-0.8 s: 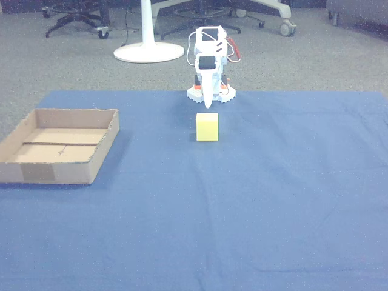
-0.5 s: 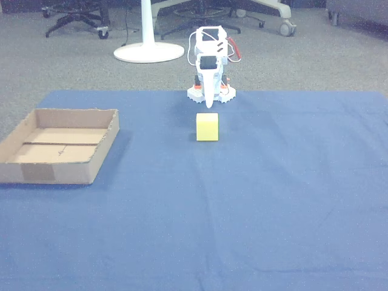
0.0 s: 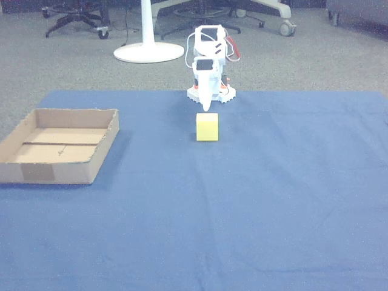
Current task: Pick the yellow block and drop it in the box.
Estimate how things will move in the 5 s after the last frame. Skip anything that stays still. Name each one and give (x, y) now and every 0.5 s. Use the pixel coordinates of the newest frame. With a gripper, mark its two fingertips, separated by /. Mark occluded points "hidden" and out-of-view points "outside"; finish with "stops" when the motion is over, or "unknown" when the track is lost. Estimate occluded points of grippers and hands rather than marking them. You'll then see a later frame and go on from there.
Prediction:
yellow block: (207, 127) (207, 127) (194, 109) (181, 91) (133, 75) (72, 89) (76, 130) (84, 141) stops
white robot gripper: (206, 110)/(206, 107) (202, 112)/(202, 109) (190, 98)/(192, 98) (179, 85)/(181, 88) (125, 70)/(139, 77) (58, 85)/(83, 90) (60, 108)/(82, 116) (83, 36)/(113, 40) (183, 84)/(190, 82) (206, 104)/(207, 102) (208, 106)/(208, 103)

